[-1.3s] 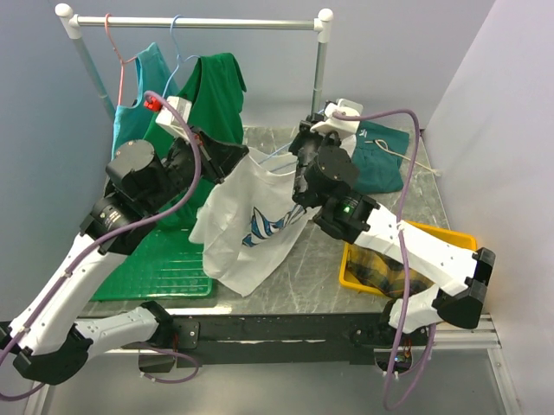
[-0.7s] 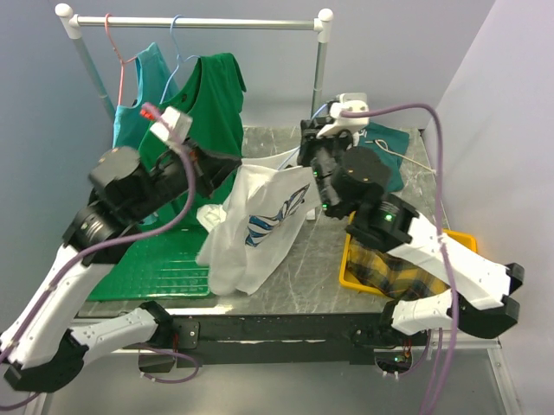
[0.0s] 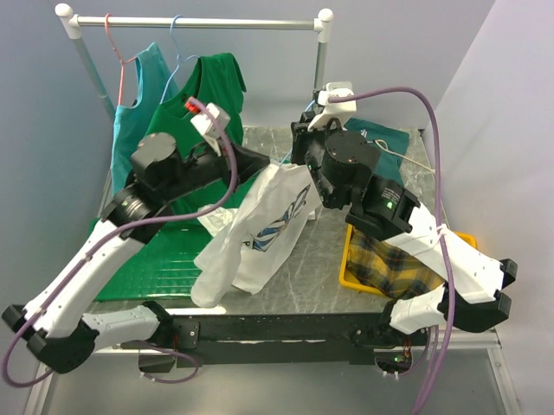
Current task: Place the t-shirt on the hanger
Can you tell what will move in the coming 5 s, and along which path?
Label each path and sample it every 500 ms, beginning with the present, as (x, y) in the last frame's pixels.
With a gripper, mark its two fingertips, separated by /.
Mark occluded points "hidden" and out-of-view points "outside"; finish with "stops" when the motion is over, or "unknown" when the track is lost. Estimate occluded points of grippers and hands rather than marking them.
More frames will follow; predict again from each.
white t-shirt with flower print: (257, 228) (266, 220) (276, 209) (266, 238) (262, 241) (258, 240) (253, 230) (243, 205) (238, 182) (250, 175) (248, 170)
light blue hanger: (299, 150) (307, 138) (318, 119) (281, 164) (270, 169) (262, 167) (250, 154) (231, 121) (220, 91) (237, 83) (233, 79)
robot's left gripper: (268, 159)/(268, 159) (237, 119)/(260, 136) (211, 124)/(235, 140) (228, 191)/(246, 201) (236, 211)/(250, 220) (239, 214)/(239, 214) (237, 209)/(237, 209) (204, 183)/(204, 183) (213, 158)/(213, 158) (230, 141)/(230, 141) (224, 143)/(224, 143)
robot's right gripper: (293, 123)/(294, 123) (302, 85)/(303, 84) (310, 86)/(311, 86) (270, 139)/(270, 139) (259, 143)/(259, 143) (253, 141)/(255, 140) (258, 152)/(291, 143) (306, 175)/(336, 176) (256, 222)/(276, 216) (212, 257)/(228, 252) (240, 192)/(258, 196)

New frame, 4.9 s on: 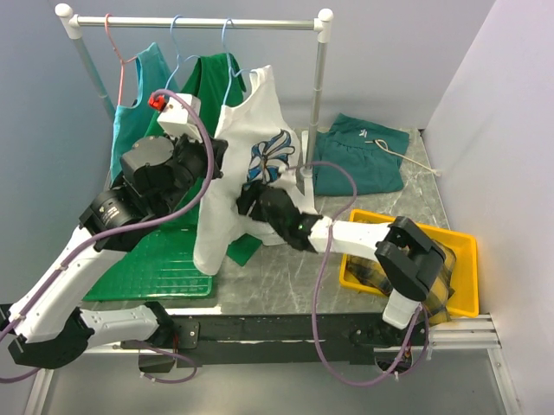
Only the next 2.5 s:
white t-shirt with flower print: (248, 170) (252, 168) (255, 165) (257, 163) stops
light blue hanger: (233, 80) (236, 75) (239, 71) stops
robot's left gripper: (225, 142)/(225, 142) (224, 132)/(224, 132) (235, 122)/(235, 122) (238, 117)/(238, 117) (217, 116)/(250, 118) (243, 171)/(273, 181)
robot's right gripper: (238, 199)/(256, 204) (251, 159)/(269, 165) (248, 149)/(267, 155) (254, 162)/(273, 167) (268, 166)/(290, 172) (298, 177)/(321, 183)

